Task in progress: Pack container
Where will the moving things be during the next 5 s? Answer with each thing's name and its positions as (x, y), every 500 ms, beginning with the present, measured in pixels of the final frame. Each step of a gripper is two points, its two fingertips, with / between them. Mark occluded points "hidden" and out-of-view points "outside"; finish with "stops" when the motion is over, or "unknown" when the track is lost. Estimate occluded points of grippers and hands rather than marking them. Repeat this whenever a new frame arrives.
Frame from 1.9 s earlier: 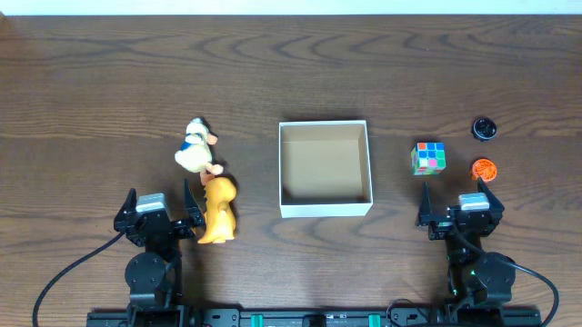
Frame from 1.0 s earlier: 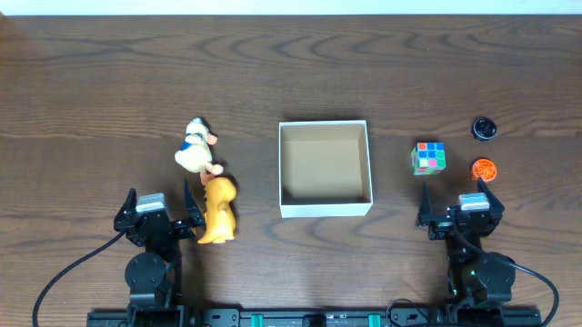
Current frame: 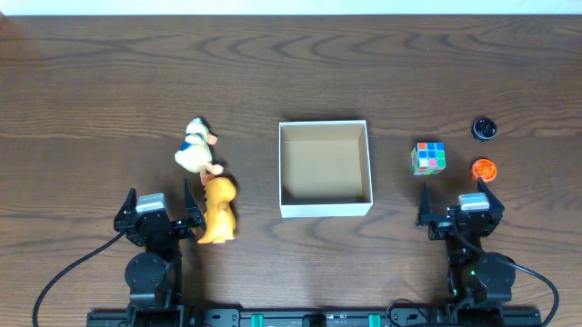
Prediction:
multicolored puzzle cube: (428, 158) (428, 158) (428, 158) (428, 158) (428, 158) (428, 158) (428, 158) (428, 158) (430, 158) (435, 160) (414, 142)
robot's left gripper: (134, 190)/(184, 182) (134, 190)/(184, 182) (134, 190)/(184, 182) (134, 190)/(184, 182) (135, 190)/(184, 181) (122, 175)/(174, 163) (137, 160)/(187, 151) (145, 162)/(194, 153) stops
robot's right gripper: (425, 183)/(477, 179) (425, 183)/(477, 179) (425, 183)/(477, 179) (425, 183)/(477, 179) (425, 183)/(476, 179) (433, 176)/(483, 178) (429, 147)/(479, 150) (427, 138)/(472, 146) (417, 156)/(458, 163) (422, 160)/(448, 164) (423, 161)/(446, 164)

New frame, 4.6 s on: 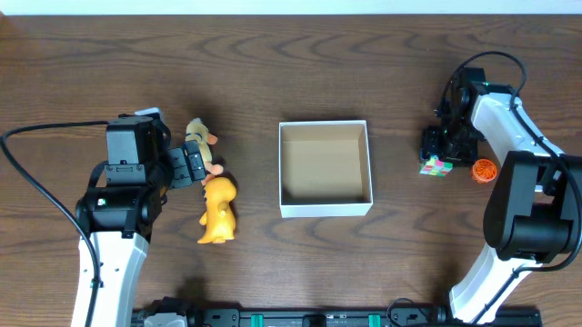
multicolored puzzle cube: (436, 160) (408, 138) (379, 116) (356, 113) (343, 138) (344, 146) (346, 147) (348, 148) stops
robot's right gripper: (422, 160)/(447, 164) (423, 160)/(446, 164) (398, 100)/(424, 98) (337, 122)/(362, 121) (328, 140)/(352, 141) (335, 152)/(358, 154) (338, 146)/(363, 146) (336, 146)/(365, 145) (327, 137)/(350, 133) (313, 147)/(334, 142) (314, 156)/(334, 151)

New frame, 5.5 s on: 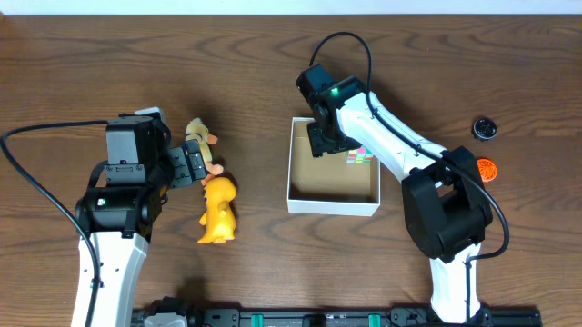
orange round disc: (484, 170) (484, 170) (484, 170) (484, 170) (484, 170) (483, 170) (481, 169) (477, 165) (466, 153) hidden (338, 148)
robot's right gripper: (321, 150)/(344, 145) (320, 148)/(346, 143) (432, 96)/(477, 108) (475, 154)/(517, 177) (465, 160)/(505, 179) (464, 168)/(493, 181) (467, 165)/(492, 176) (471, 167)/(488, 174) (437, 122)/(457, 126) (337, 133)/(355, 128) (325, 148)/(342, 142)

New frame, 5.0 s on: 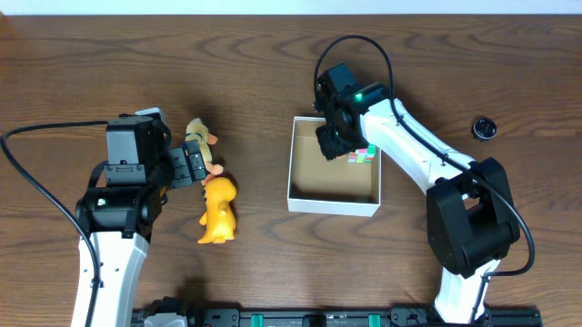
orange round disc: (338, 148) hidden (325, 147) hidden (329, 148) hidden hidden hidden (339, 142) (339, 142) (333, 142)
robot's right gripper: (325, 148)/(342, 142) (325, 146)/(346, 137) (324, 146)/(347, 137) (307, 156)/(313, 152) (302, 155)/(310, 150) (313, 149)/(322, 145) (319, 150)/(328, 146) (323, 150)/(334, 146) (338, 117)/(351, 113) (420, 118)/(431, 120) (385, 126)/(395, 127)

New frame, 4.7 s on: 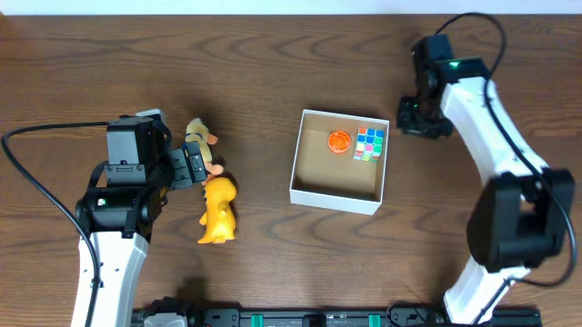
multicolored puzzle cube: (368, 144) (359, 141) (353, 140) (353, 140) (353, 140) (353, 140) (353, 140) (353, 140) (353, 140) (353, 140) hidden
orange round disc: (339, 142) (330, 142) (324, 143) stops
black round disc: hidden hidden hidden hidden (484, 128) (484, 128) (484, 128) (485, 129) (473, 121) (438, 108) (384, 142)
robot's right gripper: (404, 132)/(414, 134) (376, 121)/(387, 122) (373, 126)/(388, 126) (457, 86)/(494, 95) (503, 96)/(542, 116) (478, 115)/(514, 134) (469, 123)/(503, 140) (476, 127)/(495, 136) (472, 123)/(491, 131) (404, 108)/(428, 109) (331, 153)/(354, 146)

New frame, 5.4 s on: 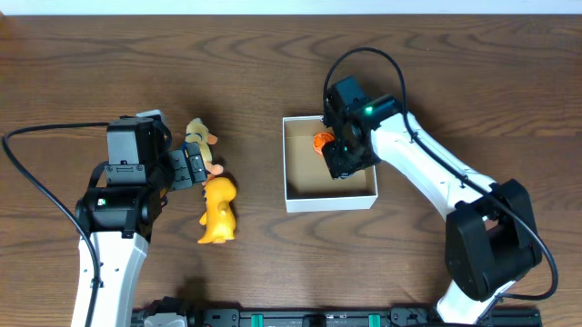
robot's right gripper: (331, 169)/(353, 162) (331, 168)/(355, 159) (314, 161)/(323, 156) (309, 198)/(318, 192) (320, 196)/(330, 190) (336, 178)/(348, 173) (339, 171)/(351, 167) (337, 172)/(353, 166) (331, 191)/(344, 186) (335, 173)/(350, 168) (329, 178)/(343, 173)

